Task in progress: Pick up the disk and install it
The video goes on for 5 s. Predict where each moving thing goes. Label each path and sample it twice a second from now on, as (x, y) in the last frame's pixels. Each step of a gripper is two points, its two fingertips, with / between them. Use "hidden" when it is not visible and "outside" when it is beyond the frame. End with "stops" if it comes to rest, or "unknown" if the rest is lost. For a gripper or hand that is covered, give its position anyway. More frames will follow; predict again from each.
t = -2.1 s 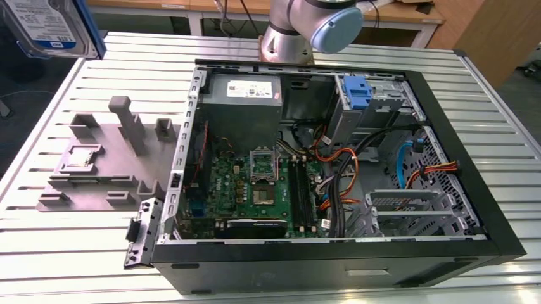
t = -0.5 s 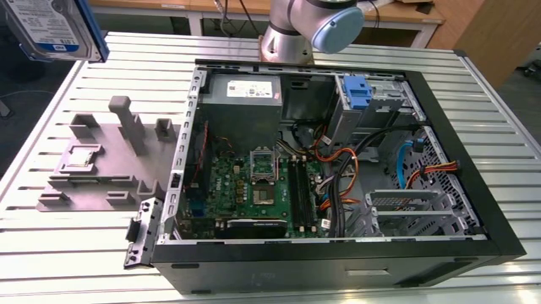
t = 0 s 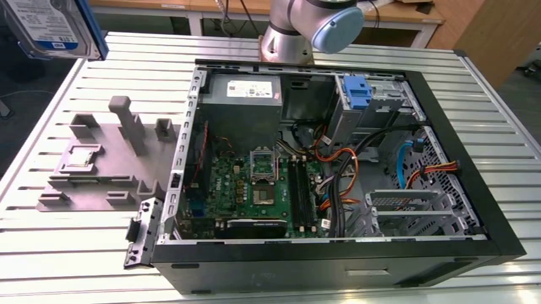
hard disk in blue caddy: (50, 19) (51, 18) (53, 18) (56, 19) (59, 21) (61, 23) (64, 24) (65, 25) (66, 25) (68, 25) (70, 25)

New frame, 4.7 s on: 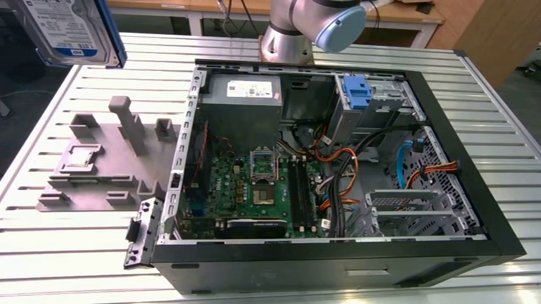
hard disk in blue caddy: (68, 25) (71, 25) (73, 25) (75, 25) (78, 25) (79, 25) (80, 25) (81, 25) (83, 25) (85, 25) (88, 25)

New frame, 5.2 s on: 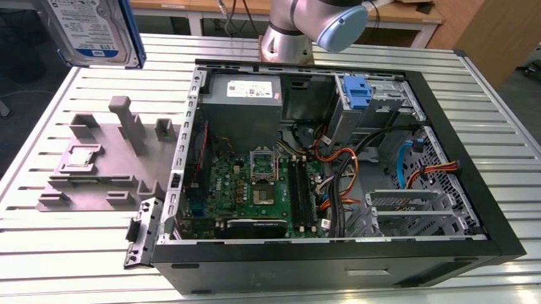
hard disk in blue caddy: (90, 25) (94, 25) (99, 25) (103, 25) (107, 25) (110, 25) (114, 25) (117, 25) (119, 25) (122, 25) (125, 25)

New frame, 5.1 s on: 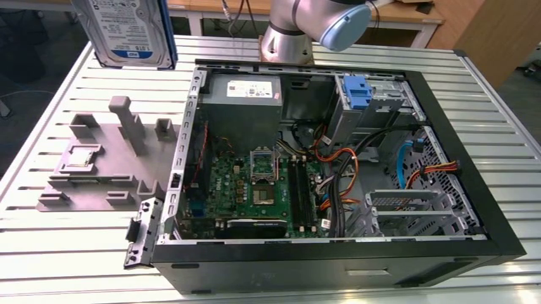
hard disk in blue caddy: (126, 25) (129, 25) (131, 25) (134, 26) (137, 26) (139, 26) (142, 26) (144, 26) (147, 26) stops

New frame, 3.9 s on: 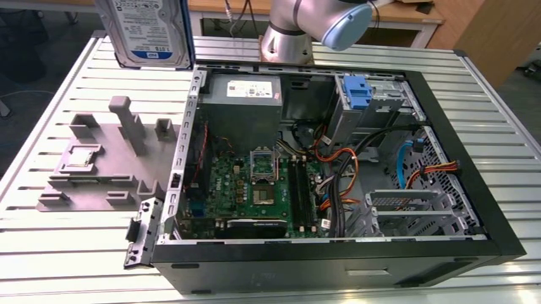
hard disk in blue caddy: (146, 26) (148, 26) (150, 26) (152, 26) (154, 26) (156, 26) (158, 26) (160, 26) (162, 26) stops

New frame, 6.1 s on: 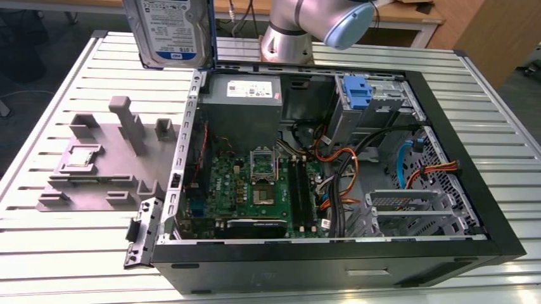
hard disk in blue caddy: (171, 26) (174, 26) (177, 26) (182, 26) (184, 26) (184, 27) (183, 29) (182, 32) (181, 34) (180, 36) (179, 38)
gripper: outside outside outside outside outside outside outside outside/(149, 1) outside/(148, 4) outside/(146, 6) outside/(145, 8)

